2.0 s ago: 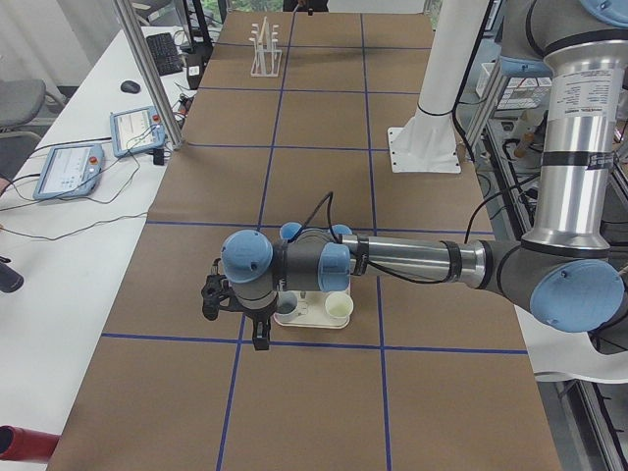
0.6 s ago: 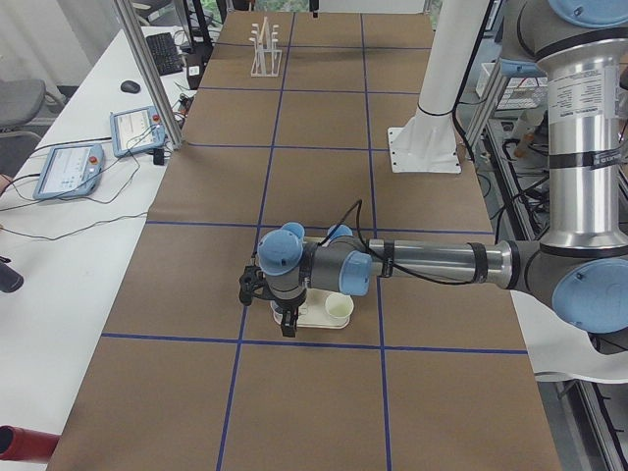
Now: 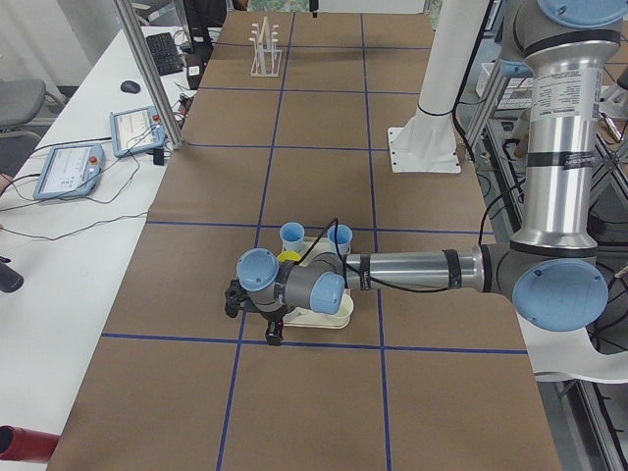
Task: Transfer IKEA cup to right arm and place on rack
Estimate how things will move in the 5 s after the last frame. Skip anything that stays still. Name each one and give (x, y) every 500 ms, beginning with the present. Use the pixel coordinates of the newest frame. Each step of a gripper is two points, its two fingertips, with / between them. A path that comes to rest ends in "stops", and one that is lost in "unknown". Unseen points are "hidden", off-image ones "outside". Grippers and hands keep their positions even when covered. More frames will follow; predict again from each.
grey cup: hidden hidden hidden hidden hidden hidden hidden (252, 160) hidden (252, 84) (265, 80)
robot's left gripper: (279, 337)/(284, 305) (279, 333)/(284, 302) (285, 330)/(289, 307) (290, 307)/(290, 307) (266, 295)/(266, 294) (250, 253)/(250, 252) (258, 189)/(257, 189) (259, 144)/(259, 143) (259, 119)/(258, 119) (258, 97)/(258, 96) (270, 85)/(269, 84)
robot's right gripper: (316, 19)/(314, 12) (316, 19)/(313, 13) (316, 20)/(313, 14) (316, 21)/(314, 15) (313, 21)/(311, 15) (304, 26)/(302, 21) (296, 40)/(296, 37) (289, 55)/(291, 54) (284, 64)/(291, 70) (283, 58)/(294, 73) (281, 50)/(295, 70)

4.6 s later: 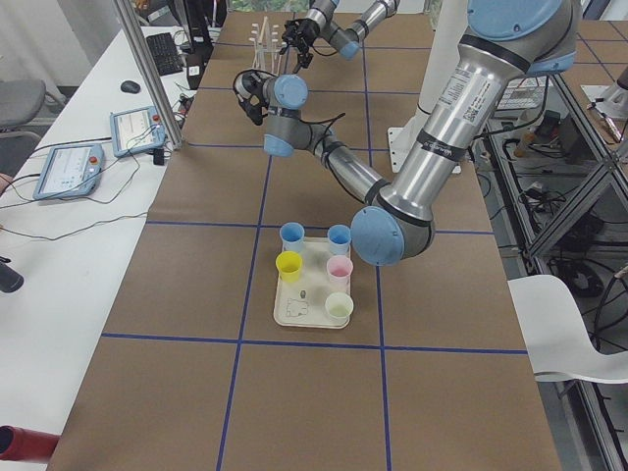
grey cup: (252, 84) (268, 79) (284, 73) (295, 68) (301, 66) (299, 73) (298, 80) (293, 80) (282, 65) (282, 52) (281, 40)
robot's left gripper: (258, 93)/(258, 92) (274, 83)/(274, 82) (295, 78)/(294, 78) (305, 74)/(304, 73) (311, 72)/(310, 72) (317, 78)/(304, 67) (290, 99)/(273, 79) (267, 132)/(257, 106) (257, 136)/(248, 109) (253, 128)/(244, 100) (252, 127)/(244, 99)
robot's right gripper: (283, 55)/(294, 72) (282, 51)/(296, 71) (286, 54)/(301, 75) (288, 57)/(303, 77) (289, 58)/(301, 77) (289, 60)/(298, 75) (292, 70)/(299, 83) (284, 74)/(286, 81) (279, 59)/(279, 56) (285, 51)/(284, 44) (281, 38)/(281, 31)

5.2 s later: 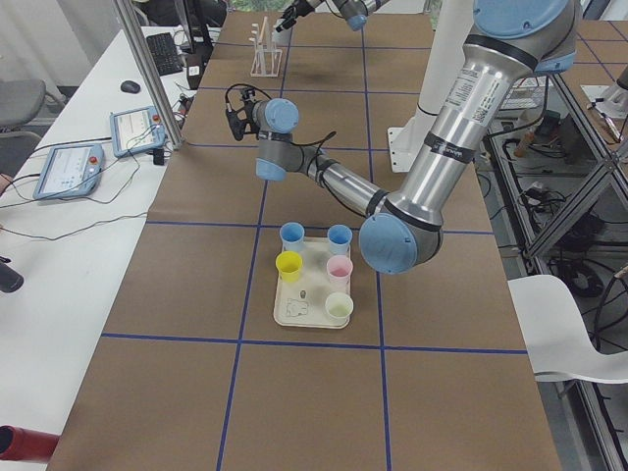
robot's left gripper: (252, 128)/(243, 100) (252, 130)/(244, 103) (252, 132)/(243, 105) (250, 135)/(243, 107) (240, 163)/(241, 136) (224, 221)/(233, 196) (260, 277)/(268, 250) (284, 293)/(289, 267) (290, 290)/(296, 267) (295, 276)/(296, 270) (285, 272)/(285, 271)
robot's right gripper: (278, 31)/(279, 25) (272, 33)/(273, 26) (272, 36)/(273, 29) (274, 39)/(275, 32) (279, 39)/(280, 31) (284, 39)/(284, 32) (288, 41)/(286, 35) stops

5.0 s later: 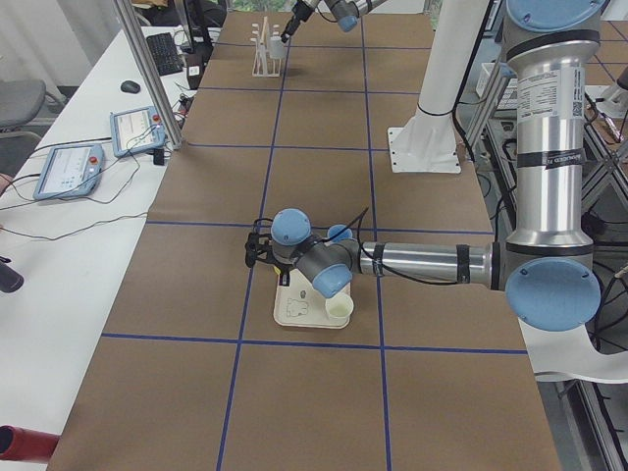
yellow cup: (286, 264) (286, 203) (286, 142) (287, 91) (296, 76) (304, 60) (311, 47) (311, 43) (308, 40) (297, 34) (284, 28)
robot's left gripper: (284, 272)/(284, 271) (268, 225)/(268, 224) (272, 147)/(272, 146) (295, 100)/(295, 99) (314, 76)/(314, 75) (318, 65)/(318, 64) (317, 57)/(317, 56) (317, 52)/(317, 51) (314, 50)/(314, 49) (313, 51)/(311, 48) (306, 66)/(294, 46)
robot's right gripper: (284, 42)/(283, 39) (279, 47)/(282, 51) (279, 42)/(285, 52) (278, 30)/(287, 47) (281, 25)/(293, 46) (287, 30)/(301, 50) (291, 32)/(305, 52) (292, 32)/(306, 53) (293, 31)/(307, 52) (294, 35)/(304, 50) (286, 31)/(293, 46)

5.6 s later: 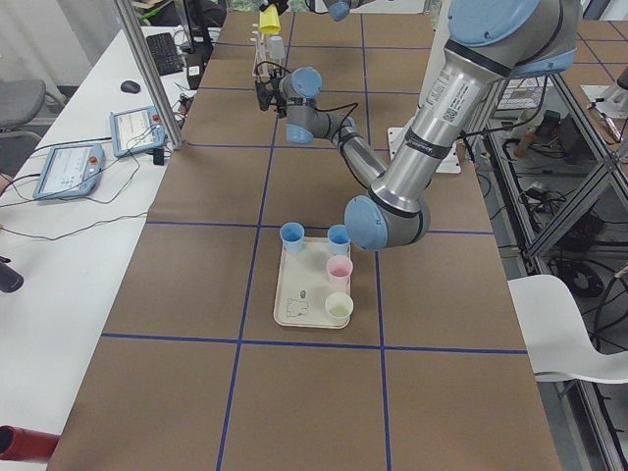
yellow cup: (269, 20) (272, 16) (275, 14) (277, 17) (278, 21) (278, 26) (278, 30) (278, 33) (278, 36) stops
robot's left gripper: (277, 107)/(271, 82) (256, 150)/(255, 126) (241, 179)/(245, 157) (238, 190)/(244, 168) (239, 193)/(244, 170) (239, 193)/(245, 170) (239, 193)/(245, 171) (237, 205)/(245, 183) (255, 232)/(261, 209) (276, 249)/(280, 226) (288, 252)/(291, 232)
robot's right gripper: (262, 12)/(266, 20) (265, 11)/(269, 10) (271, 11)/(274, 6) (271, 15)/(275, 10) (273, 22)/(277, 17) (274, 26)/(278, 21) (274, 28)/(277, 23) (272, 30)/(277, 22) (276, 26)/(280, 21) (285, 30)/(286, 26) (288, 32)/(289, 29)

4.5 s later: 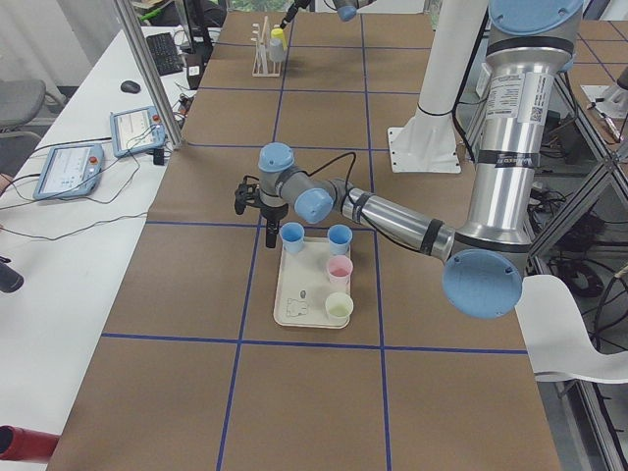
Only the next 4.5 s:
blue cup: (292, 236) (296, 235) (299, 234) (296, 205) (286, 146) (276, 87) (281, 74) (287, 62) (294, 51) (309, 48)
robot's left gripper: (275, 249)/(279, 225) (288, 252)/(291, 232) (295, 252)/(297, 241) (286, 209)/(286, 209) (274, 145)/(274, 144) (279, 99)/(279, 98) (282, 80)/(282, 80) (292, 67)/(292, 66) (299, 61)/(299, 60) (316, 58)/(315, 58)
robot's right gripper: (284, 29)/(286, 25) (288, 32)/(289, 29) (289, 34)/(290, 31) (287, 38)/(289, 39) (287, 42)/(294, 50) (289, 37)/(299, 51) (292, 30)/(303, 48) (290, 28)/(304, 49) (295, 32)/(310, 53) (300, 34)/(314, 56)

